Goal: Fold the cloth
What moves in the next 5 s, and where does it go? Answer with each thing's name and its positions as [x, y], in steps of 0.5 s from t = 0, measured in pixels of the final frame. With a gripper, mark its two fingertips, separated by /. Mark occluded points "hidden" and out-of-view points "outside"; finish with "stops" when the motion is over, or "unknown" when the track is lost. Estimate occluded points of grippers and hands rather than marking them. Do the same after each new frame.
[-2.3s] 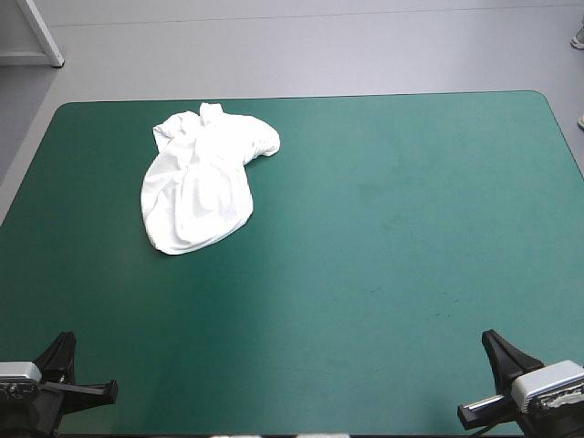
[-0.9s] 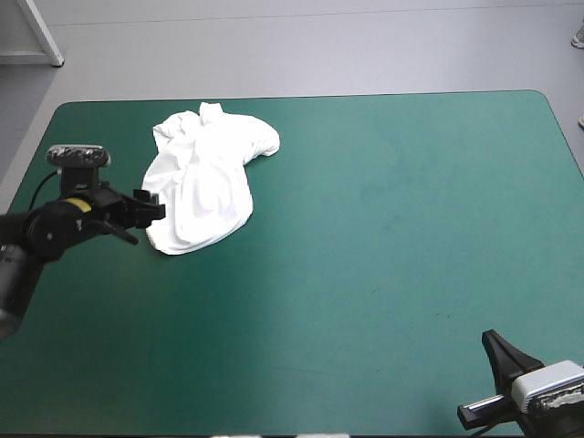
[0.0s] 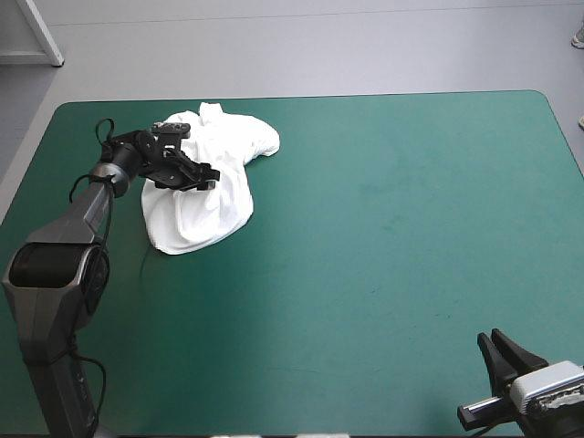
white t-shirt: [202, 177] [225, 183] [285, 219] [339, 255] [354, 267] stops
left gripper: [198, 187]/[202, 190] [229, 197]/[233, 199] [299, 238]/[299, 240] [352, 276]/[349, 279] [361, 254]/[345, 267] [282, 195]/[264, 216] [291, 207]/[275, 226] [286, 220]/[283, 223] [282, 219]/[279, 222] stops
right gripper: [481, 334]/[495, 329] [480, 334]/[495, 329] [486, 326]/[502, 321] [491, 320]/[507, 316] [488, 318]/[522, 309] [487, 317]/[532, 306] [491, 313]/[537, 302] [485, 305]/[529, 295] [453, 307]/[485, 295] [425, 319]/[443, 303] [420, 337]/[425, 309]

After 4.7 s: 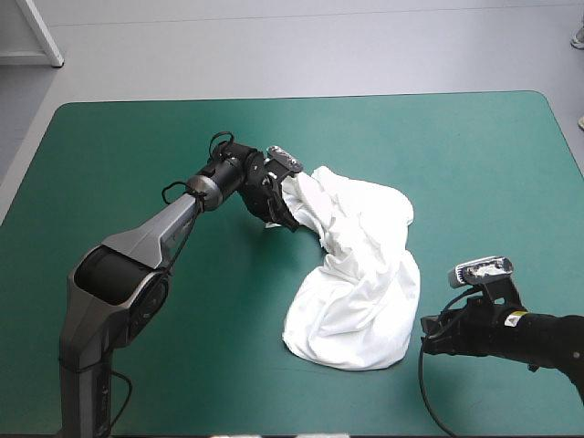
white t-shirt: [355, 268] [355, 268] [355, 268] [353, 264] [348, 250] [320, 220] [287, 245] [288, 313] [283, 295] [286, 283] [288, 271]
left gripper: [279, 219]/[276, 222] [279, 219]/[276, 222] [279, 219]/[276, 222] [274, 213]/[271, 216] [257, 176]/[256, 180] [156, 83]/[158, 88] [26, 13]/[30, 17] outside [129, 125]/[133, 129] [143, 140]/[147, 143] [157, 154]/[160, 158]
right gripper: [422, 339]/[431, 318] [418, 335]/[421, 304] [411, 330]/[412, 302] [408, 303]/[409, 289] [413, 249]/[414, 245] [463, 149]/[471, 140] [527, 74]/[545, 60] outside [446, 155]/[450, 150] [440, 149]/[443, 145] [434, 143]/[435, 140]

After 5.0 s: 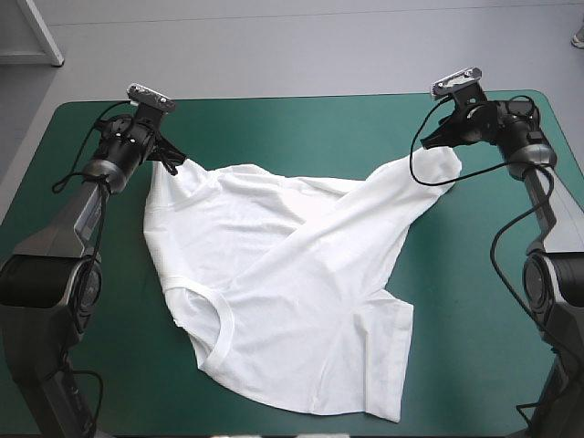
white t-shirt: [288, 271] [288, 270] [288, 270] [288, 270] [288, 270] [288, 270] [288, 270] [288, 270] [288, 268] [288, 267] [290, 249]
left gripper: [157, 154]/[161, 158] [146, 140]/[172, 149] [142, 167]/[162, 180] [138, 196]/[150, 213] [135, 220]/[142, 239] [139, 222]/[145, 238] [144, 225]/[148, 238] [146, 227]/[149, 237] [145, 230]/[148, 237] [145, 232]/[147, 237] [132, 204]/[135, 208]
right gripper: [433, 143]/[435, 140] [429, 143]/[438, 124] [400, 177]/[412, 157] [371, 212]/[385, 191] [347, 250]/[364, 230] [345, 302]/[364, 286] [343, 354]/[364, 342] [345, 385]/[365, 376] [353, 388]/[366, 381] [361, 390]/[368, 385] [390, 332]/[395, 327]

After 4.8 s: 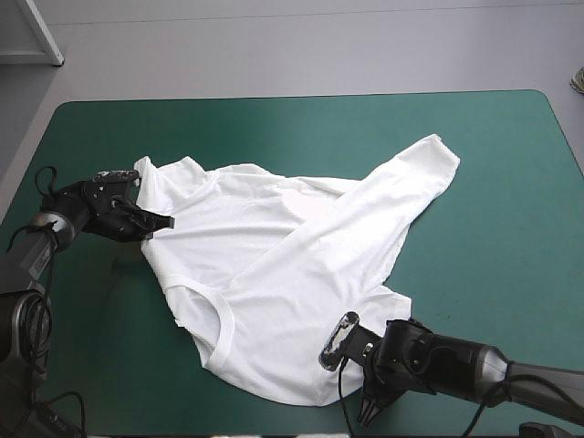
white t-shirt: [288, 266] [292, 224] [295, 181] [302, 167] [299, 172] [280, 172] [272, 185] [276, 208] stops
left gripper: [144, 234]/[147, 237] [115, 163]/[119, 167] [85, 92]/[90, 97] outside outside outside [124, 51]/[128, 56] [179, 118]/[184, 124] [161, 118]/[174, 130] [140, 166]/[152, 186] [126, 253]/[129, 278]
right gripper: [366, 391]/[369, 388] [423, 249]/[431, 242] [481, 106]/[494, 96] outside outside outside [411, 44]/[415, 40] [395, 109]/[398, 103] [400, 101]/[408, 84] [412, 141]/[423, 119] [428, 221]/[439, 200]

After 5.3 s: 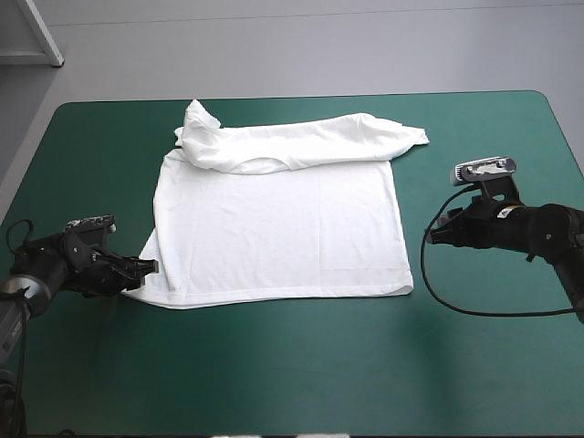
white t-shirt: [276, 210] [277, 210] [277, 210] [277, 210] [277, 207] [275, 194] [281, 161] [281, 117] [272, 127] [269, 136] [279, 67]
left gripper: [137, 269]/[135, 292] [140, 273]/[139, 288] [139, 279]/[140, 283] [139, 279]/[140, 283] [139, 272]/[140, 276] [138, 247]/[140, 251] [118, 165]/[121, 169] [94, 86]/[99, 90] outside outside outside
right gripper: [429, 239]/[440, 218] [426, 243]/[439, 221] [418, 265]/[428, 242] [401, 291]/[403, 272] [395, 273]/[396, 268] [397, 227]/[400, 222] [411, 137]/[414, 132] [424, 63]/[429, 58] outside outside outside

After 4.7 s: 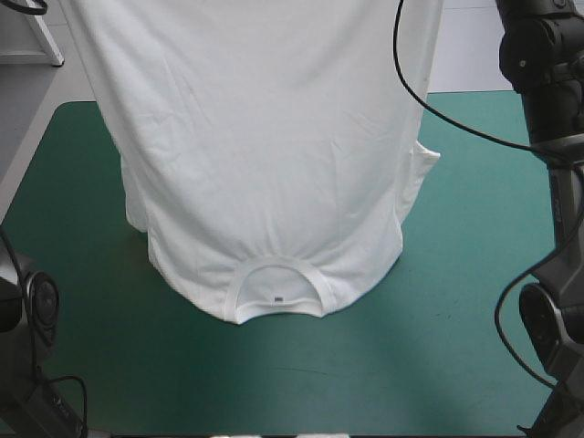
white t-shirt: [266, 130] [283, 59] [287, 104] [293, 159] [300, 215] [304, 254] [305, 258] stops
left gripper: outside outside [126, 107]/[129, 111] [127, 184]/[129, 188] [128, 279]/[130, 284] [136, 353]/[137, 358] [148, 339]/[144, 365] [152, 330]/[146, 365] [135, 347]/[133, 381] [140, 355]/[136, 385] [145, 360]/[139, 384]
right gripper: outside outside [439, 95]/[443, 90] [447, 175]/[450, 171] [457, 275]/[460, 271] [463, 338]/[465, 334] [457, 358]/[463, 337] [447, 346]/[462, 318] [468, 261]/[503, 251] [474, 243]/[513, 236] [474, 243]/[513, 236]

